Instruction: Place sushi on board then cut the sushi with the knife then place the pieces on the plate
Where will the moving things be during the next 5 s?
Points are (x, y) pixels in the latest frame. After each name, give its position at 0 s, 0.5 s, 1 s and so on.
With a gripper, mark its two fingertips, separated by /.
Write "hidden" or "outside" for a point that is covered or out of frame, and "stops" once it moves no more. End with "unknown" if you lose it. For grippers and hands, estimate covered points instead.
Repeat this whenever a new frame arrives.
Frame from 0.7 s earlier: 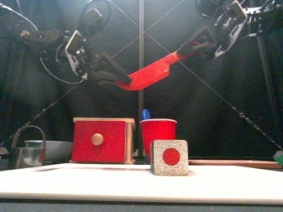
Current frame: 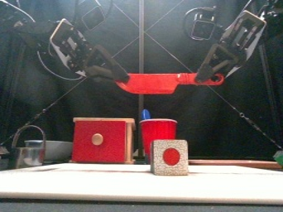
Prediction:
red plastic knife: (165, 82) (170, 99) (174, 115) (176, 124) (176, 126) (176, 138) (173, 148) (172, 141) (173, 128) (175, 121) (175, 124)
left gripper: (127, 81)/(128, 79) (129, 98)/(130, 95) (131, 115)/(133, 112) (132, 123)/(133, 121) (132, 126)/(133, 123) (130, 138)/(132, 135) (128, 148)/(130, 145) (127, 141)/(129, 138) (127, 128)/(129, 125) (129, 122)/(131, 119) (131, 126)/(133, 123)
right gripper: (198, 81)/(197, 79) (206, 98)/(204, 95) (214, 114)/(211, 111) (217, 123)/(213, 120) (216, 126)/(212, 123) (216, 138)/(212, 135) (213, 149)/(208, 146) (213, 142)/(207, 139) (216, 126)/(210, 124) (219, 119)/(213, 116) (219, 123)/(212, 120)

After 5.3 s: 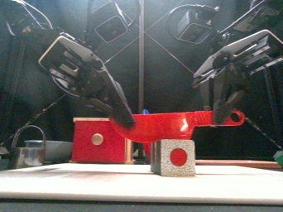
red plastic knife: (174, 124) (175, 136) (175, 146) (173, 135) (172, 113) (174, 123) (178, 138) (181, 154) (172, 124) (163, 92) (157, 72)
toy sushi roll: (173, 157) (173, 157) (174, 157) (174, 158) (174, 158) (175, 158) (177, 158) stops
left gripper: (131, 126)/(133, 123) (130, 137)/(132, 134) (129, 149)/(131, 145) (131, 138)/(133, 135) (132, 117)/(134, 114) (130, 125)/(133, 122) (131, 139)/(134, 135) (132, 153)/(135, 149) (143, 117)/(138, 117) (154, 80)/(142, 84) (161, 57)/(144, 63)
right gripper: (217, 124)/(210, 121) (217, 137)/(211, 134) (220, 146)/(213, 143) (218, 132)/(212, 129) (217, 108)/(211, 105) (225, 120)/(217, 117) (230, 139)/(221, 135) (236, 159)/(226, 153) (221, 129)/(213, 124) (205, 97)/(200, 93) (195, 77)/(192, 74)

